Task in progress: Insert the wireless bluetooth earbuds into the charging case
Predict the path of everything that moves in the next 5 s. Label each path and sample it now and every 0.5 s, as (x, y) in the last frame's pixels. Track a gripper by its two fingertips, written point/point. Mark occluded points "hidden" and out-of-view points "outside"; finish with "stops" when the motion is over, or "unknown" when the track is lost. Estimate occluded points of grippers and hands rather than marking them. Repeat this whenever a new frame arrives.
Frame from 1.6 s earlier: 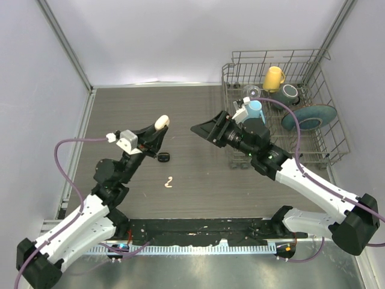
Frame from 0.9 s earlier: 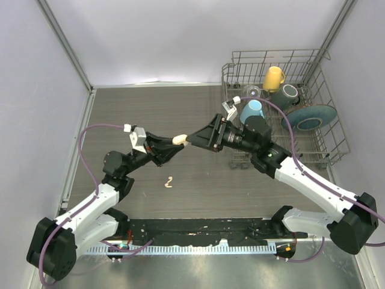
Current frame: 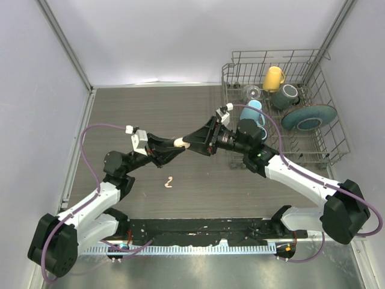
cream charging case: (182, 143) (183, 144) (183, 147) (180, 145) (177, 143) (176, 143) (175, 146) (175, 150) (174, 153) stops
robot's left gripper: (182, 143)/(184, 147) (183, 144)/(185, 148) (183, 146)/(184, 150) (181, 146)/(183, 150) (178, 141)/(180, 146) (177, 141)/(180, 146) (175, 144)/(178, 148) (176, 150)/(179, 154) (175, 152)/(178, 157) (175, 152)/(177, 157) (176, 155)/(178, 160)
robot's right gripper: (183, 140)/(186, 146) (182, 141)/(185, 149) (182, 142)/(184, 149) (181, 143)/(183, 149) (177, 140)/(177, 147) (177, 140)/(177, 146) (178, 144)/(184, 149) (177, 152)/(188, 151) (176, 156)/(189, 154) (176, 156)/(188, 154) (175, 148)/(188, 147)

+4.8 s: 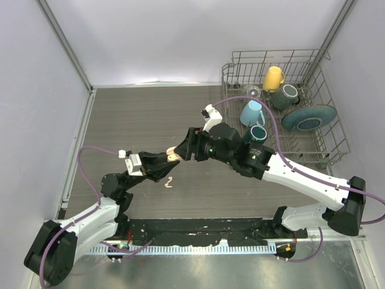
cream charging case: (174, 154) (173, 154) (169, 151) (169, 151) (168, 150) (167, 150) (162, 149) (148, 146) (142, 144) (136, 142) (133, 141)
robot's left gripper: (176, 155)/(178, 160) (175, 155)/(177, 160) (172, 152)/(175, 158) (172, 152)/(174, 157) (170, 151)/(173, 156) (170, 151)/(173, 156) (168, 151)/(171, 156) (149, 145)/(154, 149) (145, 143)/(150, 147) (139, 141)/(144, 144) (136, 140)/(141, 143)
robot's right gripper: (176, 150)/(188, 148) (175, 146)/(187, 146) (172, 155)/(182, 155) (168, 155)/(175, 156) (167, 154)/(172, 155) (168, 154)/(172, 154) (170, 155)/(178, 155) (187, 151)/(199, 153) (181, 165)/(190, 168) (167, 169)/(175, 171) (165, 172)/(173, 173)

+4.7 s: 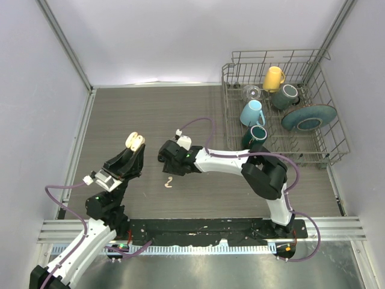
cream charging case: (135, 141) (131, 141) (128, 140) stops
cream earbud: (170, 179) (170, 179) (170, 179) (170, 179) (170, 179) hidden hidden hidden (189, 184) stops
robot's left gripper: (138, 140)/(143, 143) (133, 140)/(138, 142) (130, 139)/(135, 142) stops
robot's right gripper: (165, 170)/(173, 172) (166, 173)/(174, 174) (168, 175)/(174, 176) (168, 176)/(174, 176) (169, 177)/(173, 177) (173, 175)/(176, 175) (186, 178)/(189, 177) (187, 181)/(196, 178) (183, 177)/(193, 177) (187, 177)/(193, 178) (187, 178)/(193, 179)

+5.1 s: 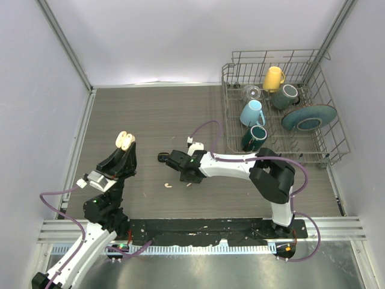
cream charging case: (125, 141) (125, 141) (125, 141) (125, 141) (125, 141) (125, 141) (132, 141) (140, 141) (151, 143) (163, 146) (168, 149)
robot's left gripper: (128, 139)/(133, 141) (128, 139)/(133, 141) (128, 139)/(133, 141) (128, 139)/(133, 141) (128, 139)/(133, 141) (128, 139)/(133, 141) (130, 139)/(135, 141) (142, 140)/(147, 142) (154, 142)/(159, 145) (165, 148)/(168, 152) (170, 150)/(173, 154)
robot's right gripper: (187, 179)/(194, 179) (188, 180)/(195, 181) (188, 179)/(194, 180) (189, 179)/(193, 180) (187, 179)/(193, 180) (189, 179)/(193, 180) (190, 169)/(194, 169) (198, 155)/(202, 155) (201, 144)/(205, 143) (190, 137)/(195, 135) (176, 139)/(180, 136)

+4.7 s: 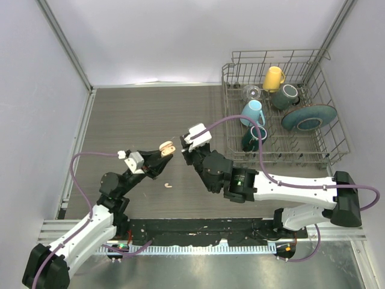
cream charging case: (167, 149) (169, 150) (168, 150) (168, 150) (168, 150) (166, 148) (163, 146) (155, 136) (149, 135) (145, 137) (144, 143)
robot's left gripper: (168, 149)/(172, 154) (170, 151)/(174, 155) (171, 151)/(174, 156) (171, 151)/(174, 156) (170, 150)/(173, 155) (168, 150)/(171, 154) (165, 146)/(168, 151) (157, 138)/(161, 142) (150, 131)/(155, 134) (147, 136)/(151, 139) (147, 143)/(151, 146)
robot's right gripper: (182, 136)/(186, 134) (173, 142)/(177, 140) (169, 147)/(172, 144) (170, 146)/(174, 143) (170, 148)/(173, 145) (164, 153)/(174, 144) (170, 126)/(193, 119) (198, 113)/(217, 118) (196, 133)/(215, 135) (196, 136)/(216, 135) (187, 153)/(204, 150)

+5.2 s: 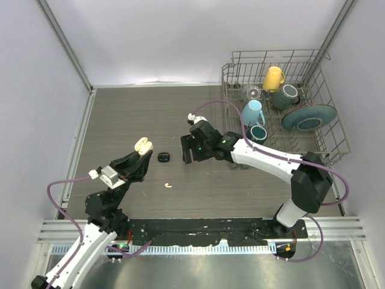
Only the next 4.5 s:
cream charging case: (144, 146) (142, 148) (140, 148) (139, 148) (137, 147) (136, 146) (132, 145) (129, 145) stops
robot's left gripper: (146, 146)/(151, 149) (144, 149)/(149, 152) (141, 147)/(146, 150) (141, 147)/(146, 150) (140, 147)/(145, 150) (138, 146)/(143, 148) (134, 145)/(139, 147) (131, 145)/(136, 146) stops
robot's right gripper: (184, 160)/(199, 155) (179, 170)/(193, 164) (186, 171)/(201, 166) (184, 171)/(198, 166) (181, 172)/(195, 167) (170, 176)/(182, 171) (165, 181)/(175, 175) (164, 181)/(173, 176) (164, 182)/(173, 178) (164, 183)/(171, 179)

